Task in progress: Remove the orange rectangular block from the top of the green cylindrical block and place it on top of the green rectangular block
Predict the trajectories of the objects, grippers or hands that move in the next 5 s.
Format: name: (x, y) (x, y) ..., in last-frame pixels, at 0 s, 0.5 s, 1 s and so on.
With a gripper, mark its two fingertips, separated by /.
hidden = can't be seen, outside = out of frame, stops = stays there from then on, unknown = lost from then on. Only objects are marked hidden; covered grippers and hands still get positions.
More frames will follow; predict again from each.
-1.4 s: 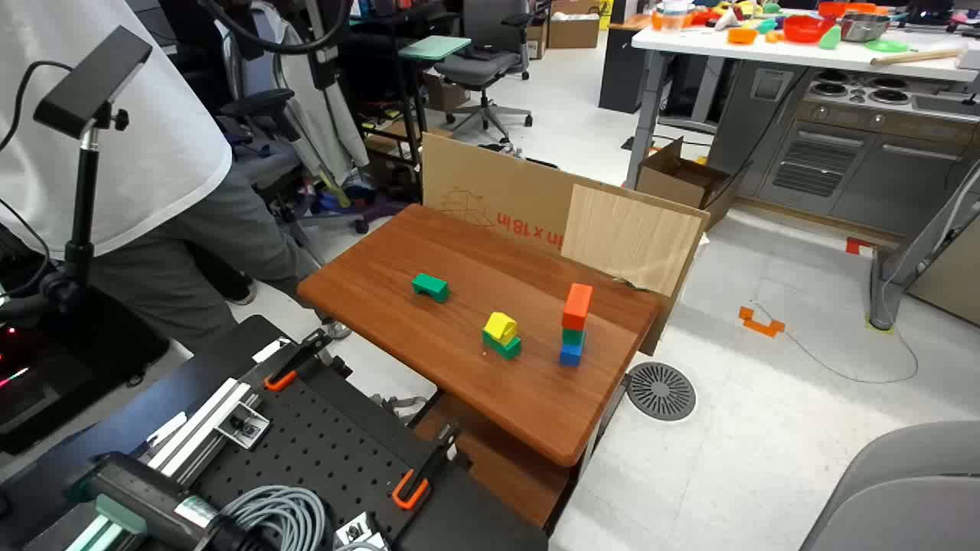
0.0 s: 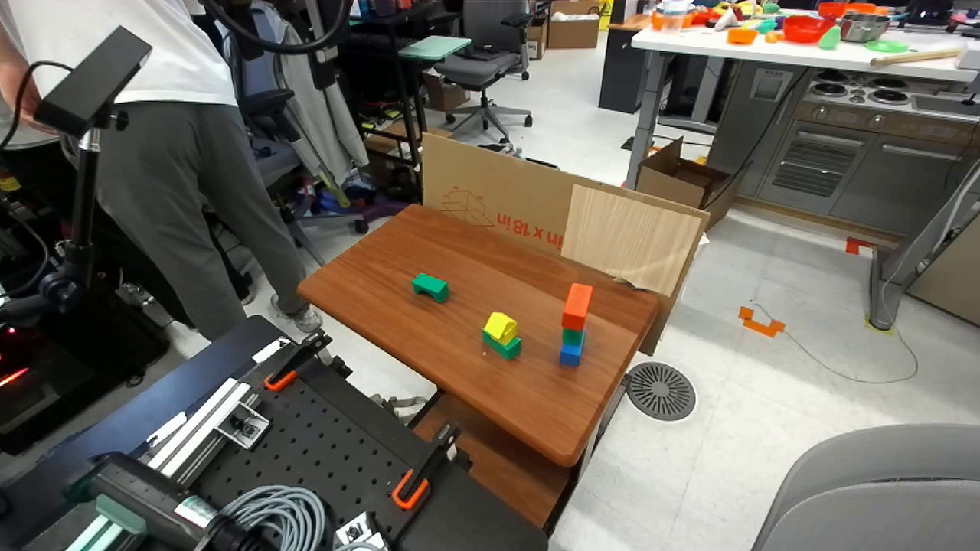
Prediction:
gripper: (326, 84)/(259, 59) (326, 84)/(259, 59) (326, 84)/(259, 59) (385, 122)/(324, 99) (480, 178)/(423, 159) (547, 224)/(490, 204) (591, 260)/(535, 237) (610, 290)/(554, 266) (614, 308)/(557, 286) (602, 309)/(570, 298) (603, 289)/(582, 283)

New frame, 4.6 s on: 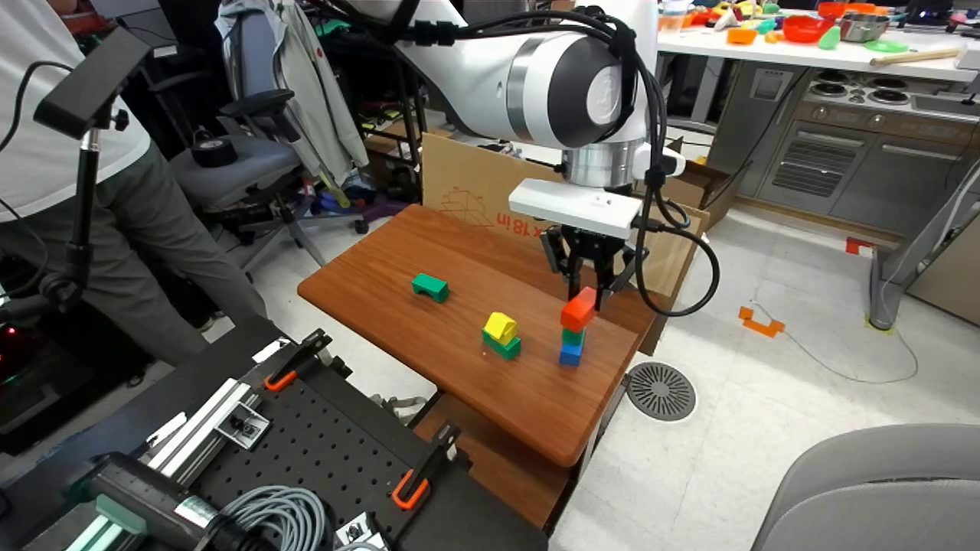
orange rectangular block: (579, 309) (576, 274) (528, 226) (466, 217) (447, 231) (435, 243) (428, 253) (434, 265) (436, 271) stops
gripper: (600, 308)/(575, 299) (603, 277)/(582, 272) (543, 211)/(523, 208) (473, 208)/(454, 209) (457, 222)/(439, 228) (438, 232)/(424, 242) (425, 242)/(414, 253) (436, 255)/(426, 267) (438, 261)/(430, 274) (434, 265)/(424, 278) (432, 264)/(421, 276)

